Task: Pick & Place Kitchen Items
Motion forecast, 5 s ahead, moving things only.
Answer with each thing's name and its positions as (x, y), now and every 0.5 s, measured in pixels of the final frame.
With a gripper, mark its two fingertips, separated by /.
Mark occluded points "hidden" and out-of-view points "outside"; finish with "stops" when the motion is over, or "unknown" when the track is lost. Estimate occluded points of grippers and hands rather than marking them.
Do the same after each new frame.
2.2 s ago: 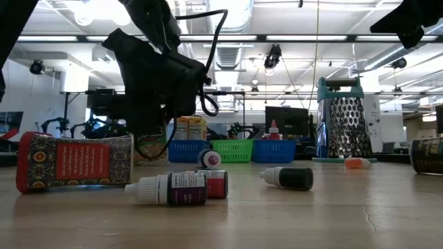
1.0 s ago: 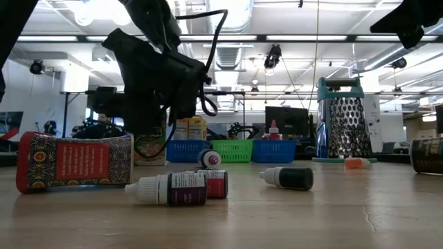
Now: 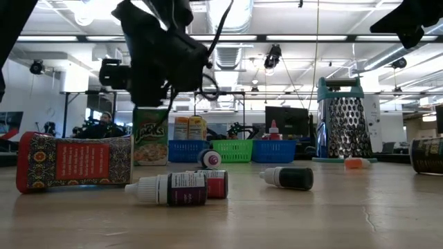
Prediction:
robot's left gripper: (174, 94)/(139, 93) (204, 67)/(173, 82) outside outside outside outside outside outside outside outside (141, 50)/(144, 45)

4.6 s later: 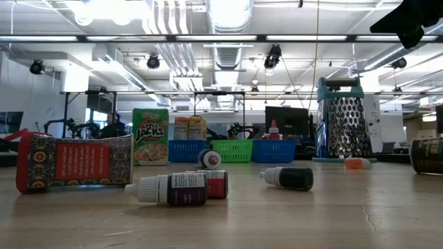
robot's left gripper: (125, 2)/outside (143, 61)/(146, 57) (144, 86)/(148, 80) (176, 73)/(177, 61) (203, 45)/(193, 24) (212, 55)/(194, 52) (208, 97)/(179, 112) (210, 124)/(178, 136) (217, 140)/(183, 152) (218, 153)/(183, 164) (216, 156)/(183, 166)

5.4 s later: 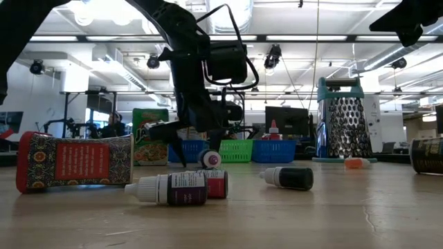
dark squeeze bottle with purple nozzle: (209, 159) (207, 159) (206, 159) (209, 157) (220, 153) (249, 137) (290, 99) (284, 72) (256, 39) (228, 26) (227, 28)
robot's left gripper: (213, 158)/(183, 168) (208, 163)/(185, 169) (205, 164)/(184, 169) (201, 164)/(186, 169) (194, 163)/(186, 170) (231, 155)/(231, 151) (279, 126)/(284, 120) (279, 115)/(285, 108) (249, 57)/(255, 51) (221, 61)/(226, 54) (225, 58)/(229, 48)
robot's right gripper: (369, 30)/(369, 30) (369, 30)/(369, 30) (369, 30)/(369, 30) (369, 30)/(369, 30) (369, 30)/(369, 30) (364, 12)/(364, 12) (355, 31)/(355, 31) (340, 24)/(337, 35) (322, 3)/(318, 23) outside/(285, 12) outside/(249, 2)

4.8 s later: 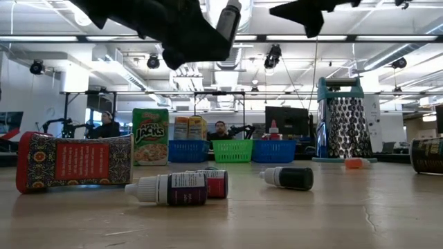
dark squeeze bottle with purple nozzle: (227, 26) (226, 29) (225, 31) (226, 29) (227, 30) (229, 35) (239, 48) (255, 67) (257, 90) (254, 103) (256, 113)
robot's left gripper: (225, 57)/(229, 47) (223, 62)/(226, 52) (222, 62)/(225, 51) (225, 57)/(227, 47) (225, 57)/(228, 46) (222, 65)/(225, 51) (219, 69)/(224, 56) (201, 73)/(210, 65) stops
robot's right gripper: outside/(268, 11) outside/(240, 12) (231, 3)/(233, 21) (231, 4)/(233, 19) (231, 8)/(233, 16) (234, 13)/(235, 21) (242, 25)/(243, 33) (260, 48)/(262, 53) (262, 74)/(264, 77) (252, 89)/(253, 90) (252, 103)/(253, 103)

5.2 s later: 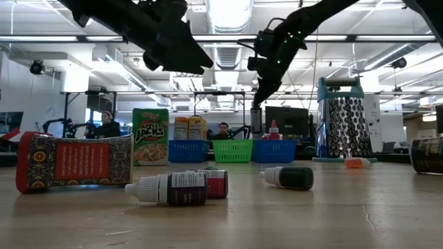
dark squeeze bottle with purple nozzle: (256, 118) (257, 125) (258, 131) (259, 137) (257, 140) stops
robot's left gripper: (202, 71)/(212, 64) (203, 71)/(212, 64) (203, 71)/(213, 64) (204, 70)/(214, 63) (204, 70)/(214, 63) (203, 71)/(214, 65) (203, 73)/(213, 66) (202, 77)/(212, 69) (202, 78)/(211, 71) (201, 80)/(210, 73) (196, 87)/(205, 80)
robot's right gripper: (254, 104)/(254, 105) (255, 112)/(256, 113) (257, 119)/(258, 119) (258, 125)/(258, 125) (255, 135)/(256, 135) (254, 123)/(256, 124) (253, 95)/(254, 96) (255, 55)/(255, 58) (268, 31)/(268, 32) (286, 30)/(286, 30) (309, 41)/(309, 41)

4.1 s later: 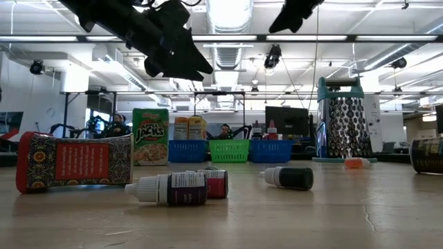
black and gold cylindrical can: (435, 156) (435, 156) (435, 156) (435, 156) (435, 156) (435, 156) (434, 155) (434, 155) (433, 155) (429, 149) (398, 108)
robot's left gripper: (202, 78)/(211, 71) (200, 80)/(209, 73) (196, 87)/(205, 81) (191, 93)/(199, 88) (190, 94)/(200, 88) (190, 94)/(200, 88) (190, 94)/(200, 87) (190, 94)/(200, 87) (190, 94)/(200, 87) (193, 93)/(202, 83) (208, 69)/(215, 40)
robot's right gripper: (271, 31)/(271, 32) (290, 32)/(290, 32) (314, 44)/(314, 44) (398, 55)/(398, 55) outside outside outside outside outside outside outside/(421, 127)

